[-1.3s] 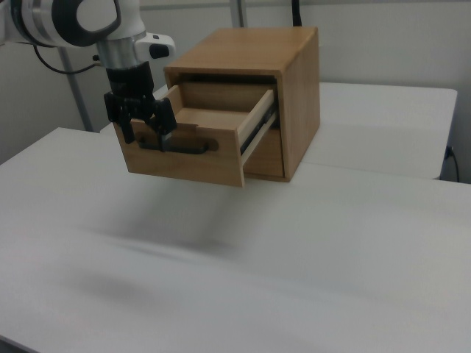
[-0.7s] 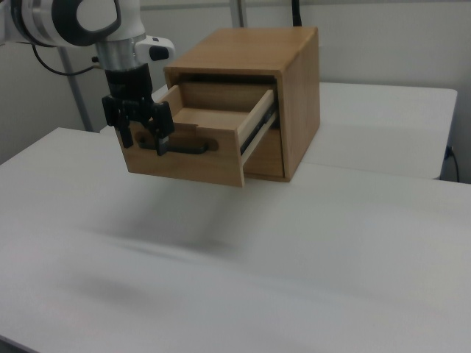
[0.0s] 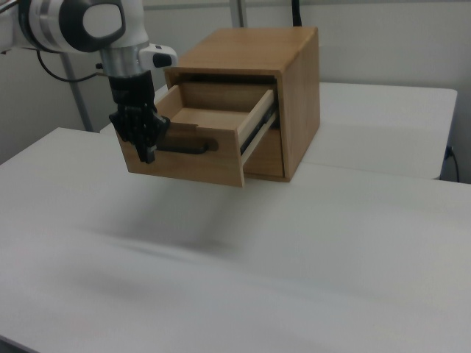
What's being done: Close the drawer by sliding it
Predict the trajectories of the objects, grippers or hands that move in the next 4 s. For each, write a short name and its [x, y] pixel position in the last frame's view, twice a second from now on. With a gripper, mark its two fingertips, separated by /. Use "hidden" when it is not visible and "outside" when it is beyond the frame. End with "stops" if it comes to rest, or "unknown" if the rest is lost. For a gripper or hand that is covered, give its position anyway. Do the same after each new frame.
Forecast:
wooden drawer with black handle: [197, 134] [197, 134] [204, 128] [211, 120] [219, 111] [226, 102] stops
black robot gripper: [144, 161]/[149, 163] [157, 164]/[162, 165] [169, 149]/[174, 150] [180, 133]/[185, 134] [190, 117]/[194, 118] [200, 101]/[204, 103] [199, 99]/[203, 100] [171, 116]/[188, 119] [133, 139]/[168, 145]

